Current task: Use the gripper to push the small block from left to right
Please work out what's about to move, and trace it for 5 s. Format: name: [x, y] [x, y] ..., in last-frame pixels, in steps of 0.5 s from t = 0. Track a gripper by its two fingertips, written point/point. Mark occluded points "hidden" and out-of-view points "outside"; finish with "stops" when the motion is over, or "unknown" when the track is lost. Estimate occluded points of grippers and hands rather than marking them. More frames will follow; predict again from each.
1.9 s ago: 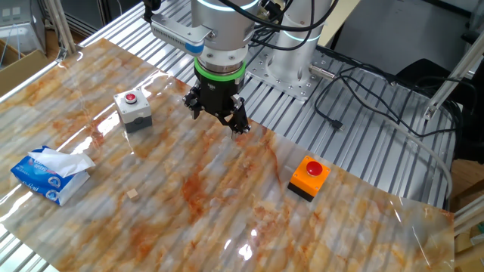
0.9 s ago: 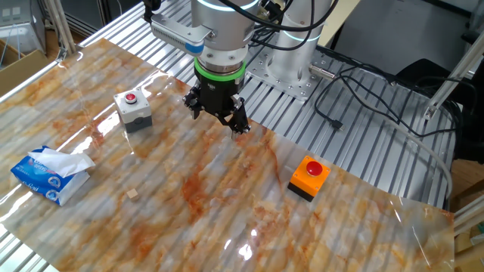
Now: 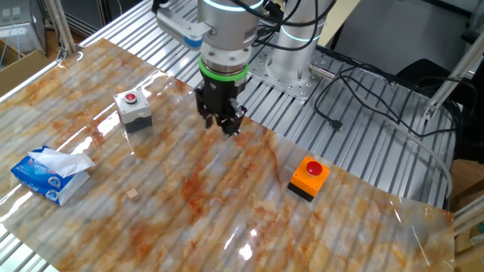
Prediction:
gripper: [226, 139]/[209, 125] [219, 137]/[215, 133] [207, 135]/[207, 135] [192, 136]/[192, 136] [173, 142]/[173, 142] [153, 151]/[153, 151] [139, 158]/[139, 158] stops

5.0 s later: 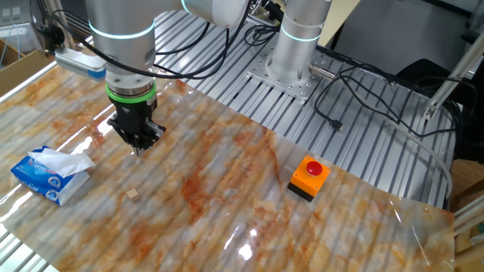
gripper: [140, 154]/[140, 154] [141, 153]/[141, 153] [140, 154]/[140, 154] [141, 153]/[141, 153] [139, 154]/[139, 154] [140, 152]/[140, 152] [140, 152]/[140, 152] [139, 154]/[139, 154] [136, 161]/[136, 161] [134, 167]/[134, 167] [133, 171]/[133, 171]

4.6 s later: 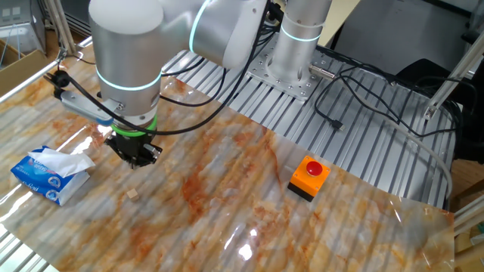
gripper: [134, 167]/[134, 167] [133, 171]/[133, 171] [133, 173]/[133, 173] [133, 178]/[133, 178] stops

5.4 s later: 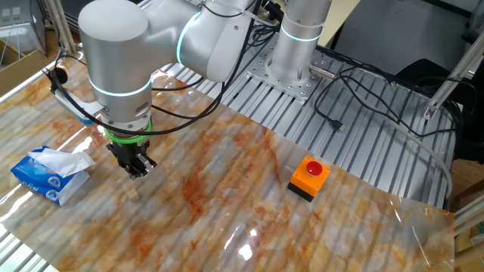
small wooden block: [132, 195] [132, 195] [132, 195] [132, 195] [132, 195] [132, 195] [134, 198] [135, 200] [139, 205] [145, 211] [149, 216]
gripper: [134, 177]/[134, 177] [126, 178]/[126, 178] [122, 182]/[122, 182] [122, 184]/[122, 184] [125, 185]/[125, 185] [127, 188]/[127, 188] [131, 191]/[131, 191] [132, 194]/[132, 194] [135, 199]/[135, 199] [139, 204]/[139, 204] [143, 210]/[143, 210]

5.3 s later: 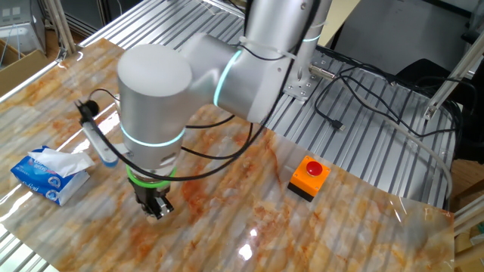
small wooden block: [152, 219] [157, 224] [158, 227] [158, 227] [158, 227] [158, 227] [158, 227] [158, 227] [158, 227] [159, 228] [162, 228]
gripper: [149, 213]/[149, 213] [156, 215]/[156, 215] [157, 219]/[157, 219] [157, 217]/[157, 217] [157, 215]/[157, 215] [157, 216]/[157, 216] [157, 217]/[157, 217] [157, 216]/[157, 216] [151, 218]/[151, 218] [148, 224]/[148, 224] [151, 225]/[151, 225]

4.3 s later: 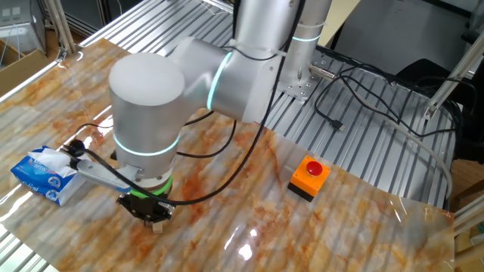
small wooden block: [158, 227] [161, 228] [164, 228] [173, 231] [175, 233] [175, 233] [175, 233] [175, 233] [179, 237] [186, 243] [189, 245]
gripper: [147, 223]/[147, 223] [149, 226]/[149, 226] [158, 224]/[158, 224] [170, 223]/[170, 223] [182, 226]/[182, 226] [184, 226]/[184, 226] [177, 221]/[177, 221] [169, 225]/[169, 225] [174, 229]/[174, 229] [182, 235]/[182, 235] [190, 238]/[190, 238]

